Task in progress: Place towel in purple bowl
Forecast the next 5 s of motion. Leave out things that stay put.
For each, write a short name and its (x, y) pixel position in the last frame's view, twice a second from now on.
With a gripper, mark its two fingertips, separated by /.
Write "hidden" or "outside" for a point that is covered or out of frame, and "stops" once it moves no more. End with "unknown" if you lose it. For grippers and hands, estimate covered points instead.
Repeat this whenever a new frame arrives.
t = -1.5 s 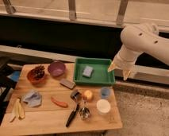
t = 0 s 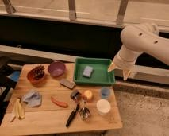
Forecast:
robot's right gripper: (111, 69)/(128, 78) (111, 69)/(128, 78) (106, 68)/(124, 76) (83, 65)/(101, 71) (79, 64)/(97, 70) (67, 73)/(86, 77) (44, 81)/(64, 83) (36, 83)/(56, 85) (29, 87)/(50, 87) (16, 92)/(37, 90) (14, 91)/(35, 87)

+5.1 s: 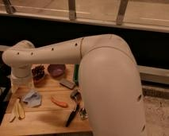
robot's right gripper: (14, 90)/(35, 87) (15, 90)/(35, 86) (17, 87)/(35, 83) (18, 91)/(36, 86) (19, 93)/(36, 89) (21, 92)/(38, 89) (21, 92)/(38, 89) (20, 93)/(37, 90) (26, 91)/(42, 87) (31, 92)/(46, 89) (30, 93)/(44, 91)

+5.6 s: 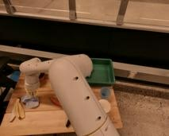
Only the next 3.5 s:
light blue towel: (31, 101) (31, 97) (36, 86) (41, 77) (46, 75) (51, 72) (56, 70) (55, 70)
robot's right gripper: (33, 95)/(36, 95) (32, 91)/(34, 91) (36, 80)/(39, 79) (44, 69)/(47, 69) (44, 70)/(47, 70) (53, 65)/(56, 66) (58, 63)/(61, 64) (52, 61)/(62, 66)

